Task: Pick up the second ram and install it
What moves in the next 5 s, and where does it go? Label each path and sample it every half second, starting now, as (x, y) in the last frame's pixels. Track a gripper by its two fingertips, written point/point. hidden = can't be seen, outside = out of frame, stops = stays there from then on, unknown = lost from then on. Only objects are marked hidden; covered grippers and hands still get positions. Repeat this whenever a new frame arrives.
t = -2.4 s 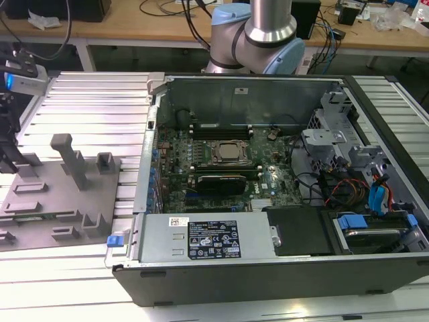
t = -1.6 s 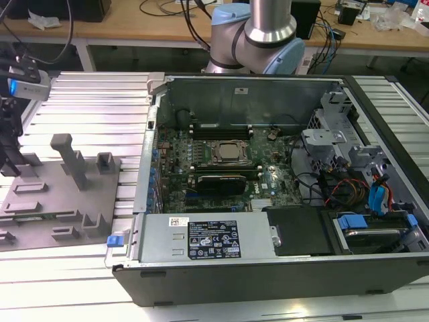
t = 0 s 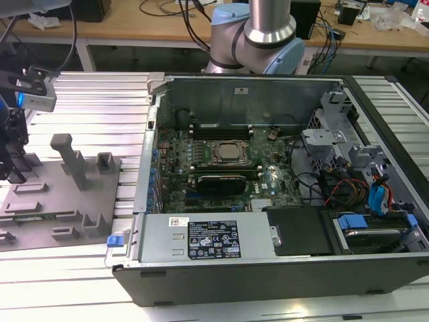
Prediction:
gripper: (26, 171)/(21, 181) (27, 173)/(22, 183) (29, 175)/(24, 185) (30, 177)/(25, 187) (31, 178)/(27, 188) (33, 180)/(28, 190) (32, 186)/(27, 196) (32, 193)/(27, 203) (33, 200)/(29, 210) (36, 205)/(31, 215) (39, 210)/(34, 220)

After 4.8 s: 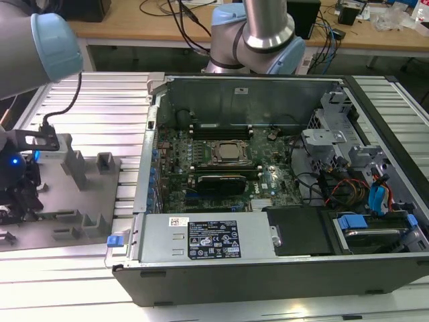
green RAM stick: (36, 217) (36, 217) (36, 217) (36, 217) (36, 217) (36, 216) (36, 215) (34, 212) (33, 210) (31, 207) (29, 204)
gripper: (37, 207)/(32, 217) (40, 211)/(35, 221) (40, 211)/(36, 221) (38, 215)/(37, 217) (38, 216)/(37, 217) (38, 216)/(37, 217) (37, 214)/(37, 216) (35, 212)/(34, 213) (33, 209)/(32, 211) (30, 206)/(30, 207) (28, 202)/(27, 204)

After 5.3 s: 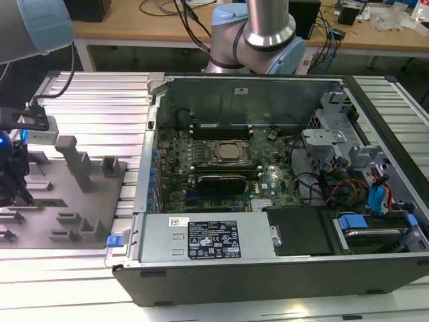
green RAM stick: (28, 203) (26, 200) (24, 197) (21, 193) (19, 190) (17, 187) (13, 182) (9, 176) (5, 172) (3, 168) (1, 163)
gripper: (26, 201)/(26, 202) (24, 198)/(24, 200) (22, 195)/(21, 197) (20, 192)/(19, 193) (18, 189)/(17, 190) (15, 185)/(14, 187) (10, 179)/(10, 181) (7, 175)/(6, 177) (3, 170)/(2, 171) (0, 166)/outside outside

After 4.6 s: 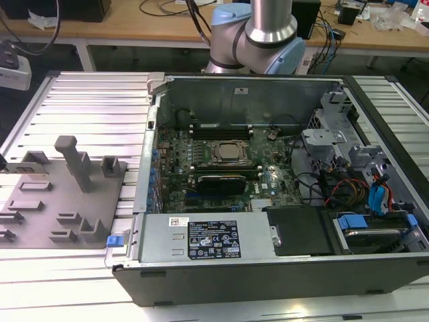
green RAM stick: (3, 168) (1, 162) (0, 156) (0, 149) (0, 135) (0, 122) (0, 111) (0, 109) (2, 109) (14, 109) (26, 109)
gripper: (0, 165)/outside outside outside outside outside outside outside outside outside (2, 105)/(1, 107) (17, 105)/(16, 107)

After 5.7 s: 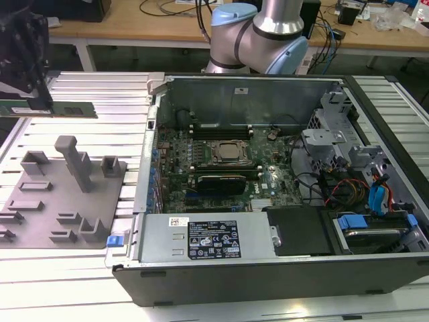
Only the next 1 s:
green RAM stick: (42, 109) (62, 108) (74, 108)
gripper: (44, 105)/(43, 107) (64, 105)/(63, 107) (84, 105)/(83, 107)

